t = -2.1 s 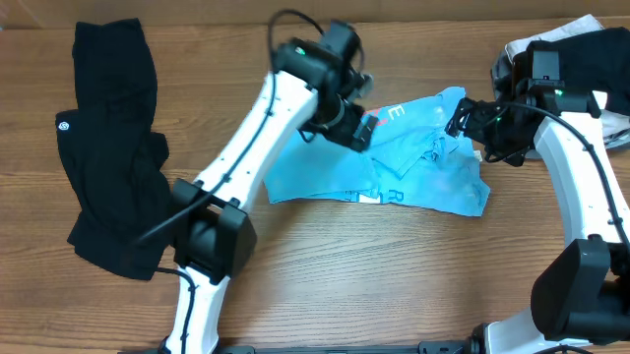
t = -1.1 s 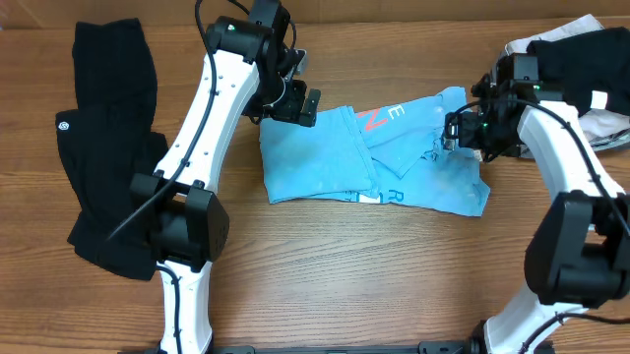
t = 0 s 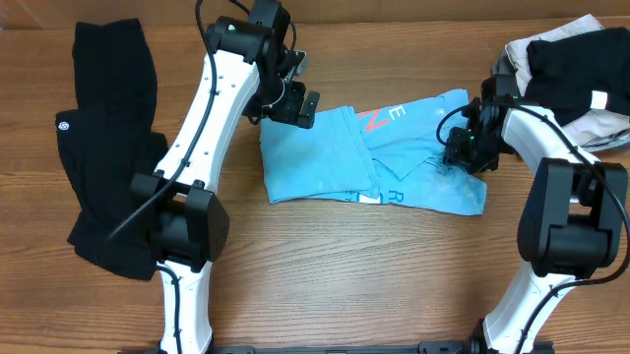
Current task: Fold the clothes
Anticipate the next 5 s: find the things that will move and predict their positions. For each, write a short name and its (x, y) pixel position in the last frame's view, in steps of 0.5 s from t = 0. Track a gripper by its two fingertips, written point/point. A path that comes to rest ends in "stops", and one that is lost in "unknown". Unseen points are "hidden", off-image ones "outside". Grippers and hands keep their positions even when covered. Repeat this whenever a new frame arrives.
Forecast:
light blue t-shirt: (378, 157) (364, 158) (351, 159) (335, 160) (317, 161) stops
robot's left gripper: (268, 115)/(312, 123) (223, 114)/(269, 118) (181, 118)/(228, 115) (181, 118)/(228, 115) (181, 118)/(228, 114) (181, 118)/(228, 114) (181, 117)/(228, 114) (181, 117)/(228, 114) (180, 110)/(227, 107) (169, 99)/(216, 94) (167, 97)/(214, 92)
robot's right gripper: (444, 163)/(456, 166) (455, 170)/(457, 171) (435, 142)/(436, 142) (321, 145)/(323, 145) (289, 159)/(313, 156) (317, 129)/(350, 130) (336, 139)/(366, 144) (334, 139)/(358, 144) (315, 127)/(315, 127) (261, 114)/(262, 114) (275, 145)/(319, 142)

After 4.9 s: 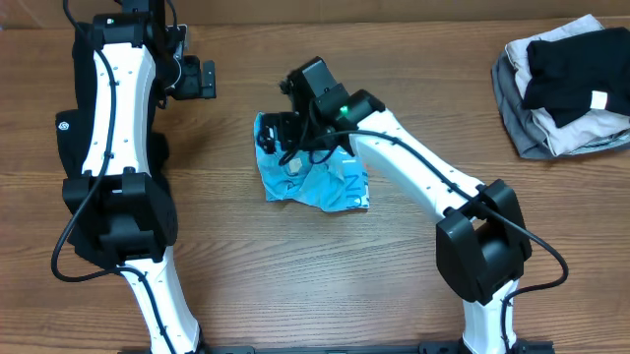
light blue t-shirt: (313, 160) (313, 160) (312, 161) (310, 163) (303, 172) (303, 172) (303, 172) (309, 170) (318, 166) stops
robot's right gripper: (265, 142)/(307, 140) (300, 154)/(327, 151) (307, 162)/(307, 162) (280, 186)/(281, 186) (234, 227)/(264, 210) (286, 181)/(331, 172) (311, 182)/(353, 176) (319, 181)/(361, 177) (334, 174)/(374, 173) (328, 171)/(370, 170) (301, 181)/(342, 175)

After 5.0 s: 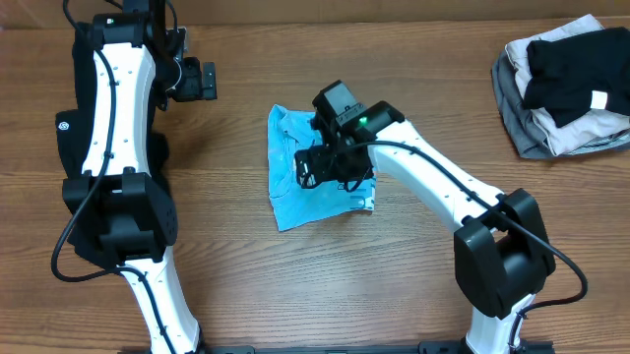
light blue t-shirt: (320, 165) (320, 165) (326, 165) (350, 158) (372, 156) (380, 154) (380, 154) (382, 154) (402, 146) (457, 83) (549, 67)
robot's left gripper: (169, 101)/(215, 95) (170, 101)/(216, 94) (170, 100)/(216, 94) (170, 100)/(216, 94) (170, 100)/(216, 94) (169, 96)/(216, 89) (154, 100)/(200, 92) stops
robot's right gripper: (301, 181)/(342, 175) (307, 196)/(346, 187) (311, 194)/(350, 185) (348, 167)/(387, 168) (374, 165)/(415, 168) (355, 144)/(399, 140) (330, 163)/(370, 151) (353, 158)/(366, 154) (387, 152)/(389, 152) (465, 66)/(468, 66) (608, 13)/(611, 13)

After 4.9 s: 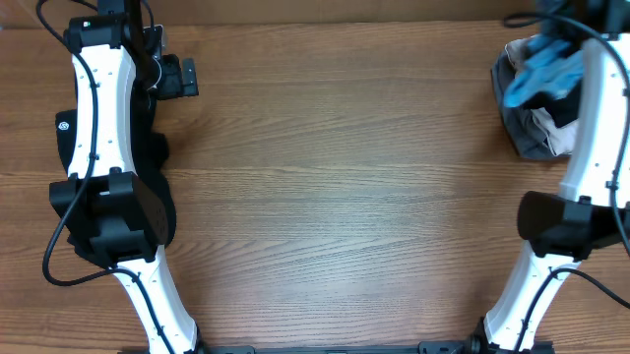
light blue t-shirt: (549, 67) hidden (616, 24) (588, 68) (582, 78) stops
robot's left gripper: (150, 100)/(196, 91) (149, 96)/(196, 87) (149, 90)/(194, 78) stops
robot's right gripper: (584, 21)/(587, 22) outside outside (565, 66)/(603, 52) (557, 40)/(614, 34) (515, 5)/(569, 9) (494, 20)/(539, 31) outside/(532, 0) outside (460, 113)/(524, 98) (455, 164)/(515, 149)

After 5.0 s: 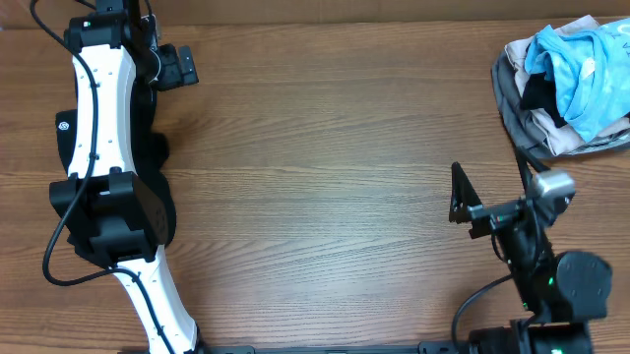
robot's left gripper: (149, 91)/(194, 77) (149, 91)/(194, 77) (149, 91)/(194, 77) (149, 91)/(194, 77) (149, 91)/(194, 77) (149, 91)/(194, 77) (149, 90)/(194, 77) (110, 36)/(176, 27) (127, 67)/(192, 62) (165, 164)/(222, 169) (174, 199)/(228, 205)
robot's right gripper: (455, 164)/(515, 149) (449, 190)/(505, 174) (445, 198)/(498, 186) (435, 205)/(483, 196) stops

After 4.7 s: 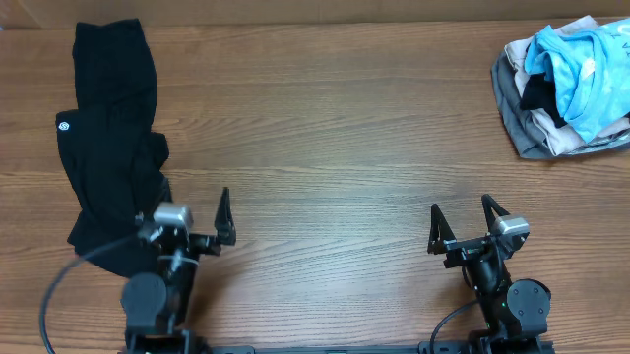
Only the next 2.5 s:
robot's left gripper: (170, 185)/(225, 190) (177, 206)/(229, 210) stops

